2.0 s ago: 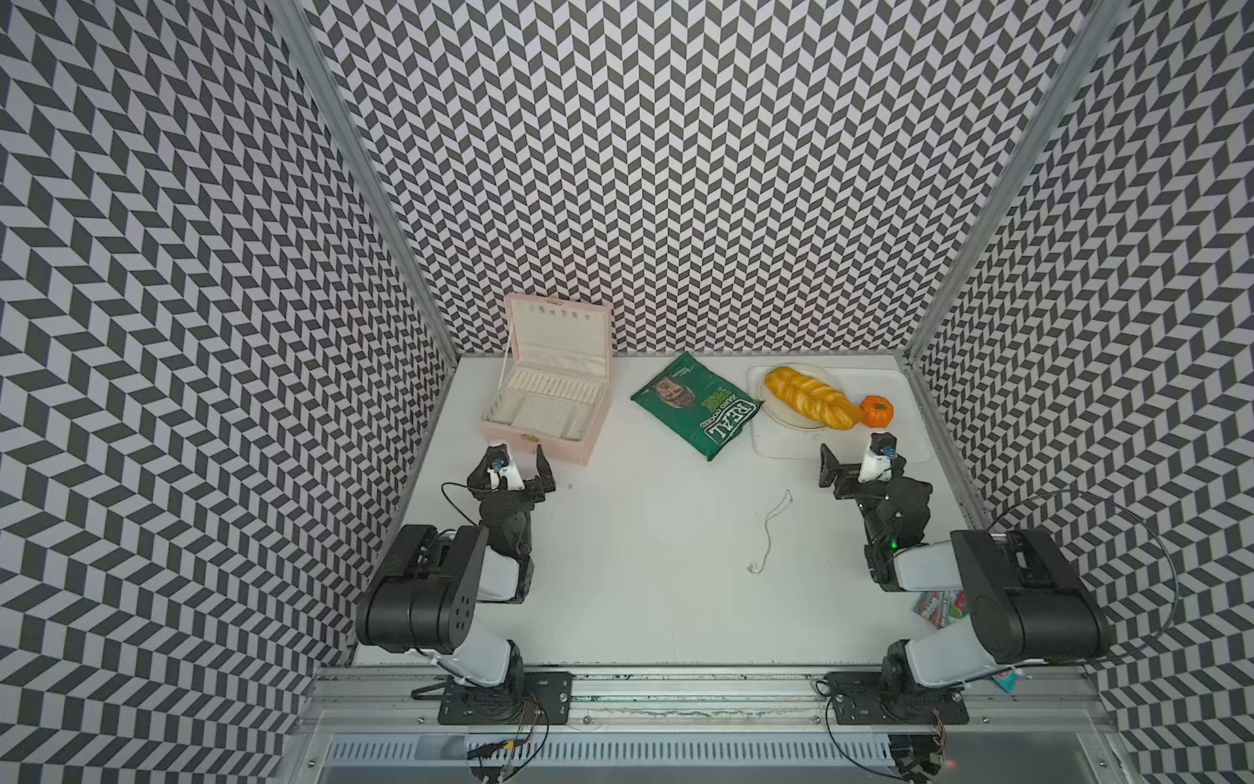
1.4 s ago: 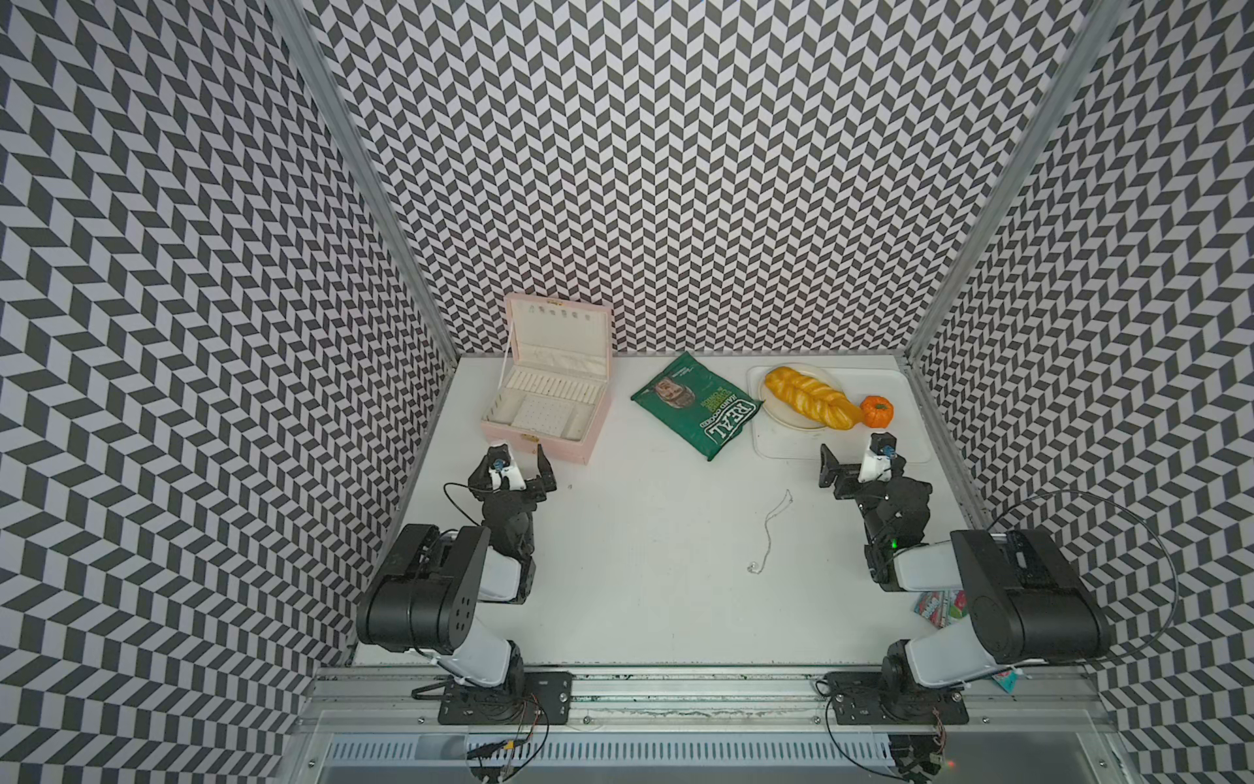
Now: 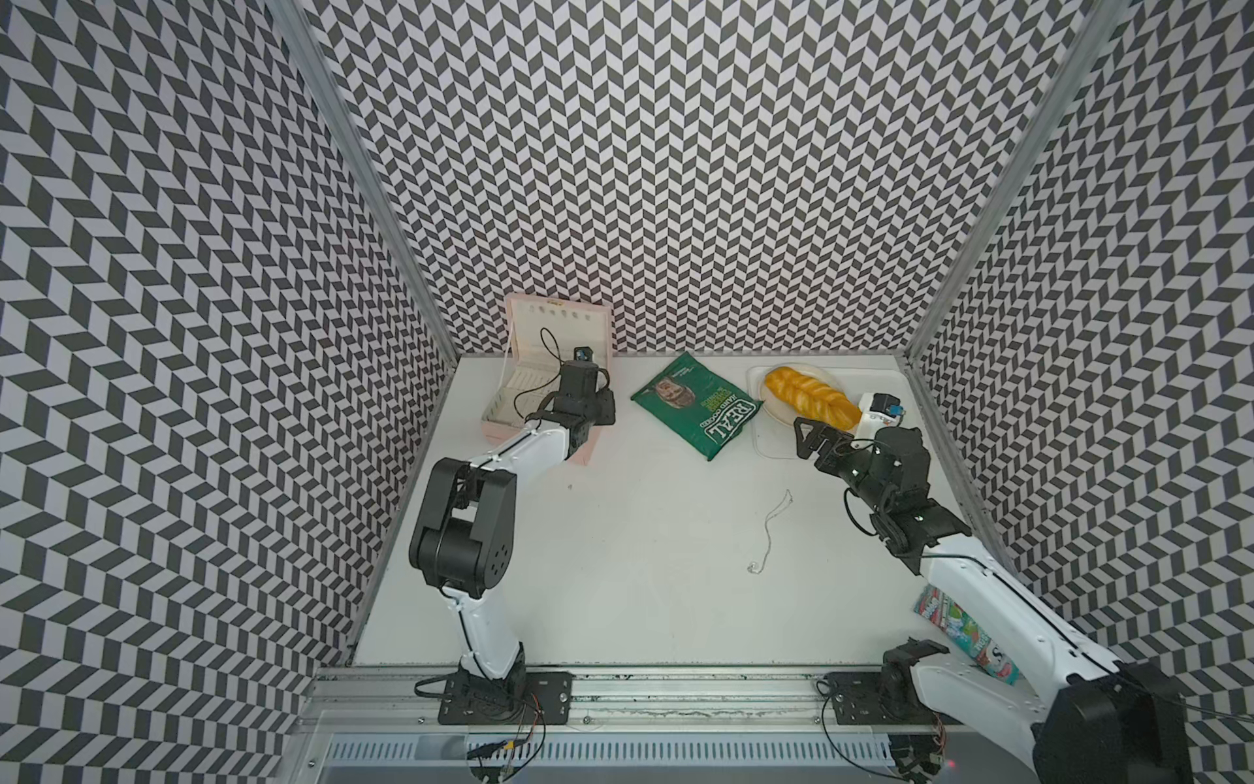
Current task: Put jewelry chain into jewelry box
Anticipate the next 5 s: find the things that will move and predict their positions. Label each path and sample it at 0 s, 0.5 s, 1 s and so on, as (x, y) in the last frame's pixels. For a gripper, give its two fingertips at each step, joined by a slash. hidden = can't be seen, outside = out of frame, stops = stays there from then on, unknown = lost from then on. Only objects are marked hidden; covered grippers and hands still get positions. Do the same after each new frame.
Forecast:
pink jewelry box: (549, 378) (549, 385) (566, 406) (609, 436) (652, 466) (660, 472) stops
robot's left gripper: (589, 399)/(607, 398) (597, 412)/(602, 412) (625, 440)/(629, 440) (700, 491)/(704, 491) (719, 504)/(727, 502) (701, 475)/(757, 467) (594, 453)/(649, 444) (574, 459)/(629, 453) stops
robot's right gripper: (796, 420)/(836, 435) (796, 426)/(837, 439) (792, 434)/(833, 445) (786, 438)/(826, 448) (780, 443)/(821, 451) (775, 458)/(814, 468) (762, 485)/(791, 493) (752, 495)/(773, 500) (771, 497)/(793, 503) stops

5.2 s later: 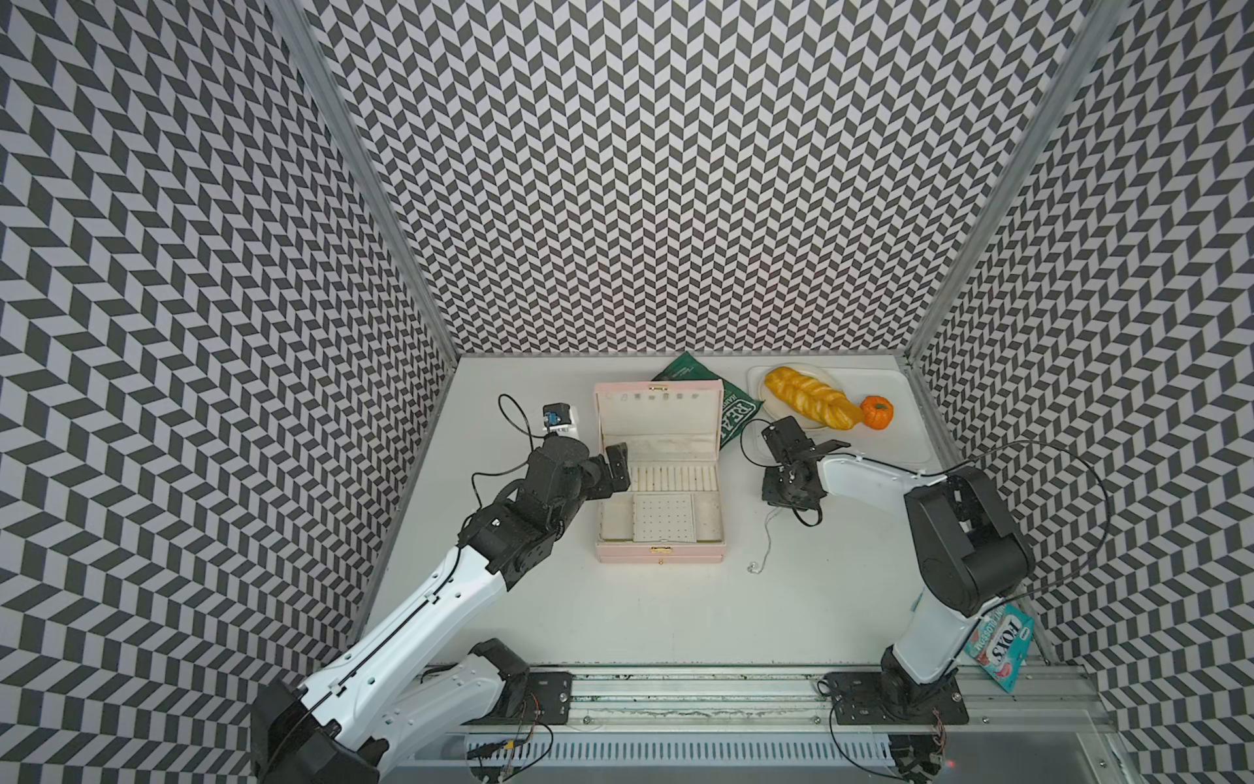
thin silver jewelry chain: (770, 531) (770, 531) (770, 531) (768, 528) (772, 508) (778, 476) (780, 444) (783, 411) (783, 398) (782, 398) (754, 467)
robot's left gripper: (569, 455)/(623, 448) (568, 455)/(622, 447) (567, 454)/(621, 446) (571, 455)/(624, 448) (607, 449)/(649, 449) (681, 422)/(714, 441) (733, 405)/(759, 430) (758, 397)/(780, 423) (769, 394)/(787, 416) (776, 389)/(793, 409) (764, 391)/(782, 408)
robot's right gripper: (773, 497)/(787, 500) (772, 497)/(783, 498) (776, 495)/(778, 495) (781, 480)/(782, 481) (789, 452)/(790, 452) (800, 406)/(801, 406) (821, 341)/(822, 340) (814, 330)/(815, 330) (810, 323)/(811, 323) (809, 322)/(810, 322) (803, 346)/(804, 346)

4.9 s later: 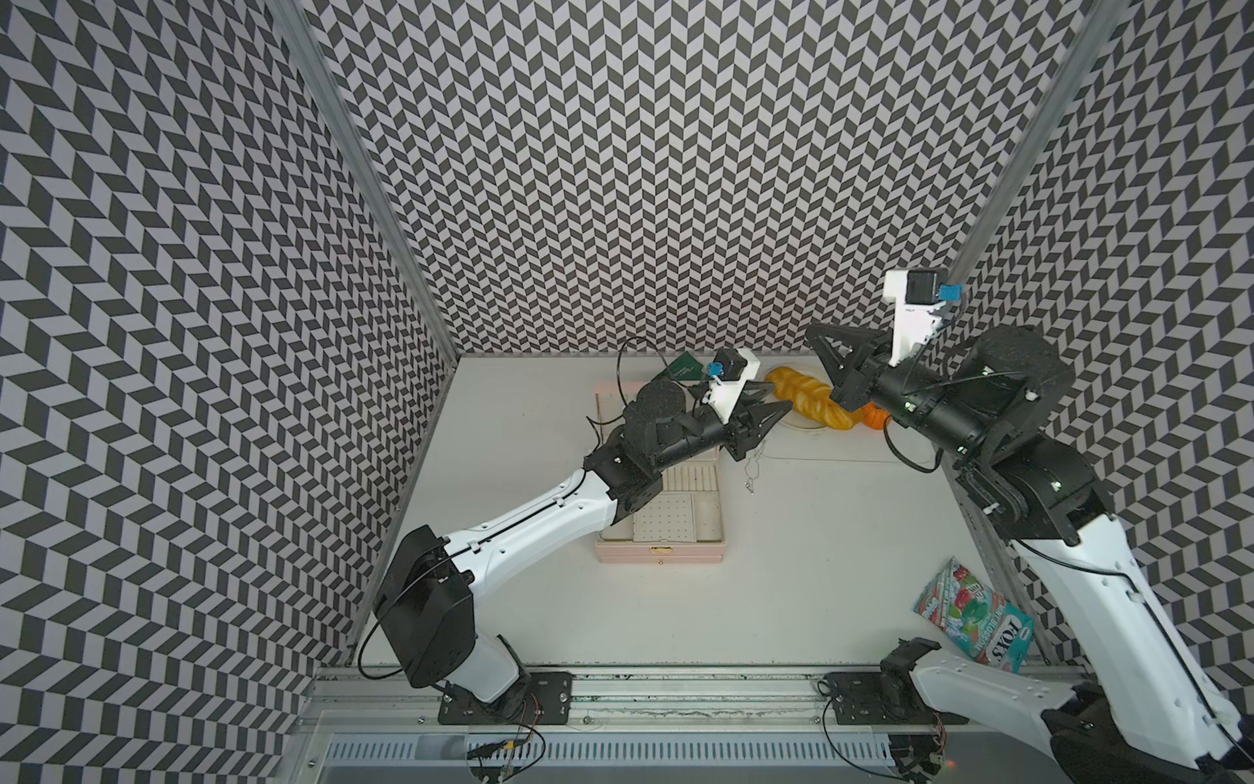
thin silver jewelry chain: (754, 466) (753, 470) hidden hidden hidden hidden hidden hidden (775, 472) (763, 428) (780, 400)
robot's left gripper: (774, 387)/(791, 405) (691, 404)/(715, 419) (620, 411)/(672, 426) (601, 422)/(655, 434) (598, 422)/(652, 433) (599, 424)/(652, 435) (602, 424)/(654, 436) (604, 425)/(656, 438) (609, 424)/(659, 439) (665, 425)/(698, 446) (729, 409)/(756, 435)
robot's right gripper: (808, 329)/(809, 329) (765, 428)/(772, 428) (741, 471)/(751, 472) (738, 482)/(752, 482) (745, 482)/(751, 482) (764, 511)/(765, 511) (773, 530)/(774, 530) (768, 494)/(769, 494) (772, 440)/(774, 440) (783, 384)/(785, 384) (798, 349)/(799, 349)

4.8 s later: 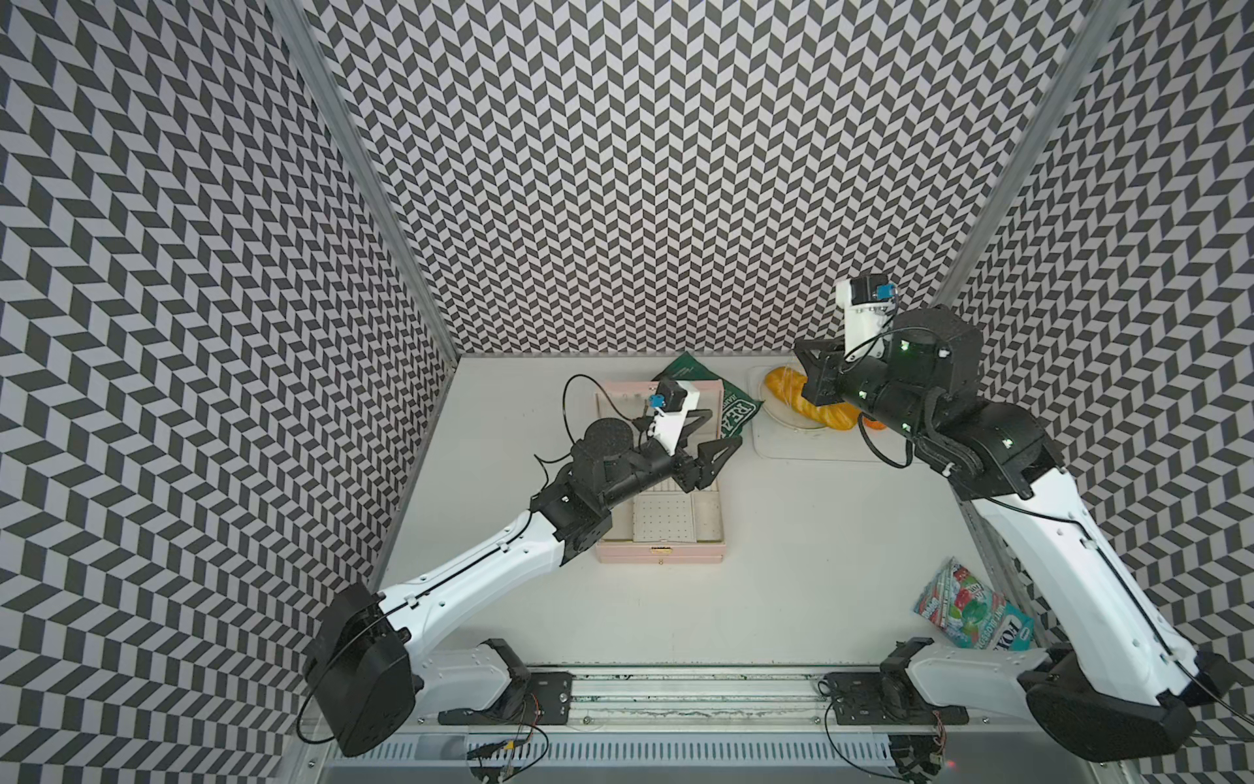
robot's left gripper: (710, 413)/(739, 440) (750, 400)/(776, 427) (772, 387)/(795, 411) (777, 384)/(794, 401) (779, 386)/(793, 399) (780, 392)/(791, 402) (781, 394)/(791, 403) (778, 404)/(787, 412) stops

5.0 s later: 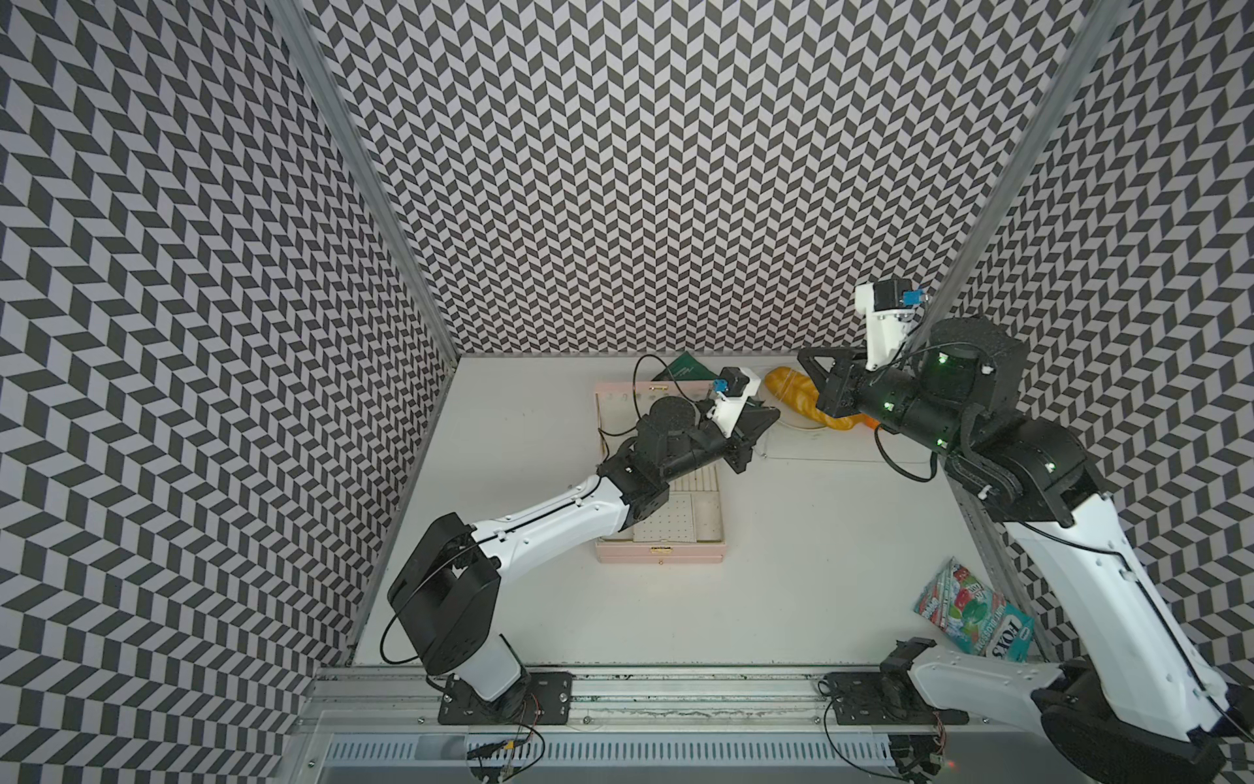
thin silver jewelry chain: (770, 412) (754, 446) (724, 478) (698, 476) (692, 461) (690, 445) (691, 437) stops
robot's left gripper: (777, 413)/(780, 415) (762, 424)/(764, 426) (733, 463)/(735, 465) (688, 470)/(691, 472) (641, 473)/(644, 474) (629, 475)/(631, 477) stops
robot's right gripper: (801, 353)/(802, 353) (782, 403)/(783, 403) (731, 454)/(737, 453) (708, 447)/(723, 449) (697, 435)/(708, 447) (690, 411)/(694, 425) (696, 398)/(698, 411) stops

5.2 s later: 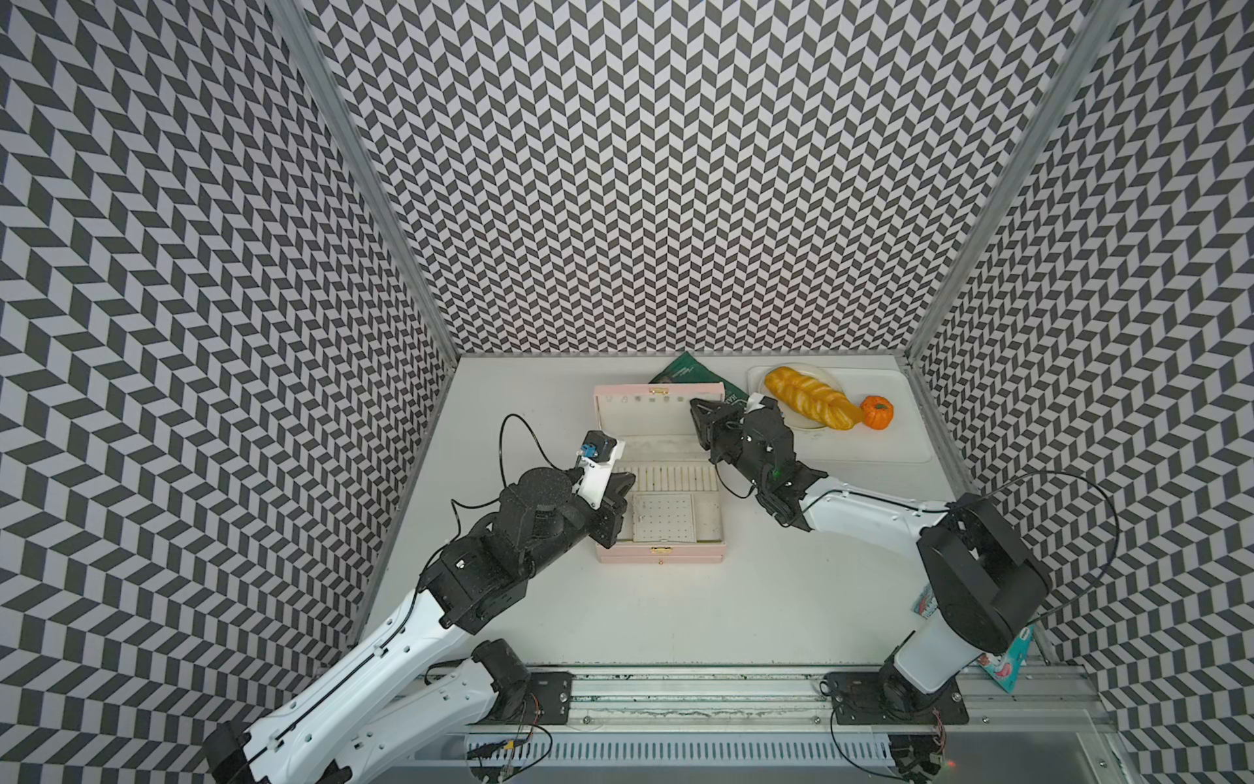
robot's left gripper: (630, 477)/(633, 479) (630, 478)/(633, 479) (630, 478)/(633, 479) (630, 478)/(633, 479) (642, 475)/(644, 476) (652, 451)/(655, 453) (656, 443)/(658, 445) stops
robot's right gripper: (692, 402)/(692, 409) (691, 403)/(692, 410) (691, 405)/(692, 412) (692, 401)/(694, 415) (712, 392)/(720, 403) (710, 440)/(721, 438) (688, 470)/(695, 462) (669, 466)/(673, 459) (660, 456)/(663, 450) (659, 448)/(662, 444) (665, 443)/(669, 438)

